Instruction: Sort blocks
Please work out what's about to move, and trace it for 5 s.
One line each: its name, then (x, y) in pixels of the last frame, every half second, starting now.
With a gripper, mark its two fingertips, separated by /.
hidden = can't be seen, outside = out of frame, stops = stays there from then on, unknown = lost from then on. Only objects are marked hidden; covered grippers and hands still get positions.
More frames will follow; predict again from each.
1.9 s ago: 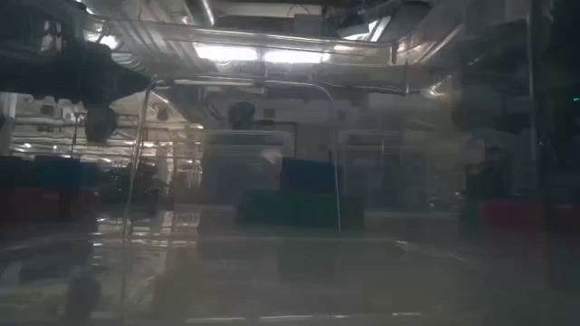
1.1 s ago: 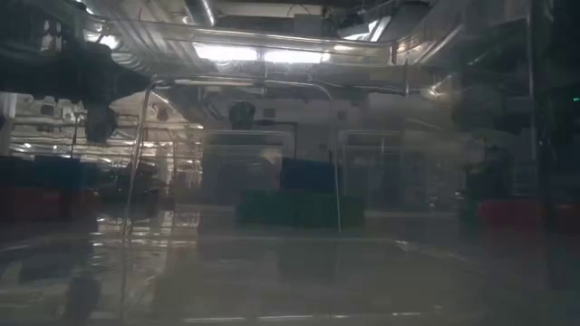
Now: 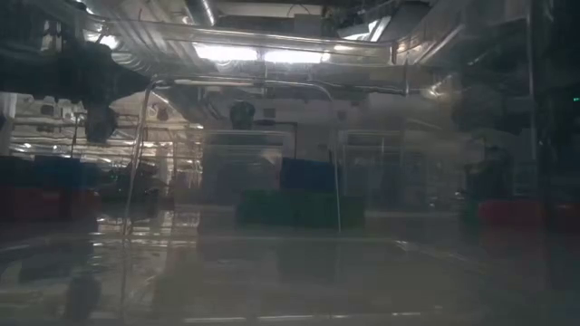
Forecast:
robot's left gripper: (154, 87)/(153, 87) (154, 87)/(153, 87) (158, 82)/(158, 82) (157, 37)/(157, 36) (209, 14)/(209, 14) (256, 3)/(256, 1) (222, 16)/outside (136, 56)/(140, 24) (90, 105)/(60, 90) (67, 104)/(29, 109) (60, 140)/(24, 159)
robot's right gripper: (457, 117)/(455, 115) (457, 117)/(455, 115) (452, 111)/(450, 108) (450, 88)/(449, 88) (449, 90)/(448, 89) (449, 93)/(448, 92) (449, 95)/(449, 94) (449, 95)/(449, 94) (449, 96)/(449, 94) stops

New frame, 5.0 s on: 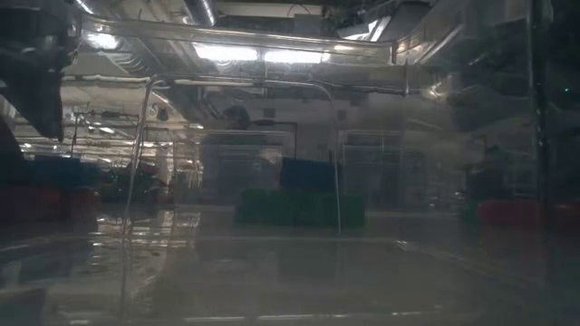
blue block: (62, 172) (69, 173) (79, 172) (89, 156) (154, 76) (203, 54) (220, 101) (221, 113) (216, 196) stops
robot's left gripper: (60, 140)/(24, 159) (82, 146)/(51, 167) (95, 166)/(82, 179) (99, 156)/(97, 158) (175, 44)/(175, 44) (226, 39)/(227, 39) (224, 103)/(226, 103) (217, 112)/(225, 113) (205, 98)/(214, 96) (138, 84)/(147, 75) (90, 110)/(108, 99)

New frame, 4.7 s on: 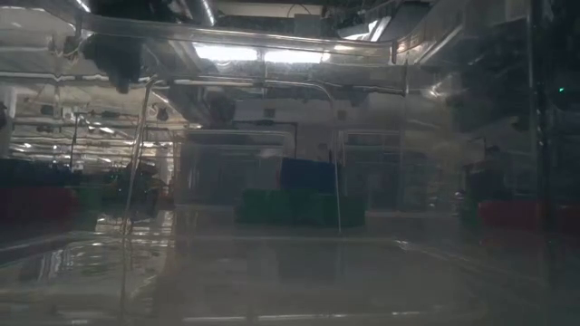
robot's left gripper: (125, 94)/(134, 84) (66, 120)/(89, 115) (27, 140)/(44, 150) (30, 147)/(47, 158) (33, 165)/(52, 177) (51, 163)/(63, 170) (35, 158)/(36, 165) (31, 159)/(24, 172) (16, 180)/(8, 198) (33, 186)/(27, 205) (64, 152)/(78, 157)

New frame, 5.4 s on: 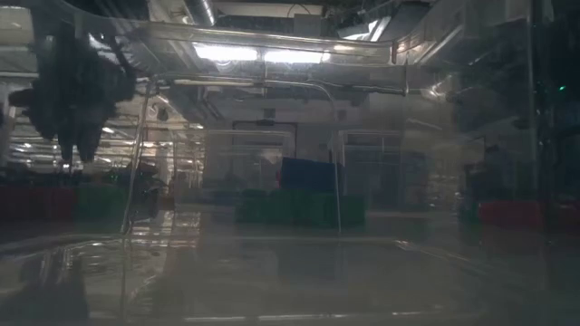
blue block: hidden hidden hidden hidden hidden hidden hidden hidden (92, 156) (130, 138) (178, 117)
robot's left gripper: (68, 162)/(89, 163) (57, 187)/(80, 188) (59, 184)/(80, 185) (97, 179)/(114, 179) (59, 177)/(87, 182) (51, 177)/(84, 181) (41, 201)/(81, 203) (47, 210)/(74, 213) (74, 179)/(97, 176) (184, 87)/(202, 73) (215, 98)/(231, 95)

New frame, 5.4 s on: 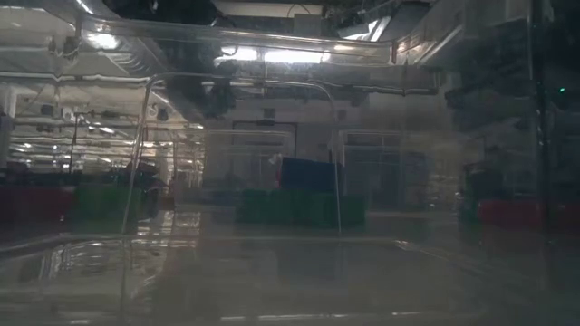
blue block: (216, 100) (212, 144) (209, 189) (208, 197) stops
robot's left gripper: (215, 108)/(233, 106) (215, 101)/(236, 96) (170, 85)/(184, 69) (72, 94)/(67, 68) (15, 126)/outside outside outside outside outside outside (51, 91)/(45, 84)

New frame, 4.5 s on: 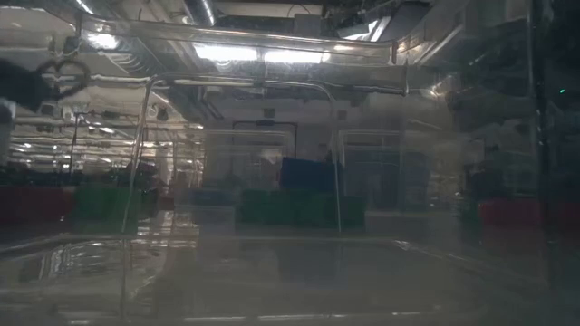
blue block: hidden (42, 81) (98, 92) (155, 102) (212, 112) (214, 196) stops
robot's left gripper: outside (51, 91)/(45, 84) (190, 70)/(195, 66) (211, 88)/(219, 89) (212, 110)/(223, 112) (210, 86)/(225, 86) (179, 60)/(190, 49) (92, 63)/(98, 33) outside outside outside

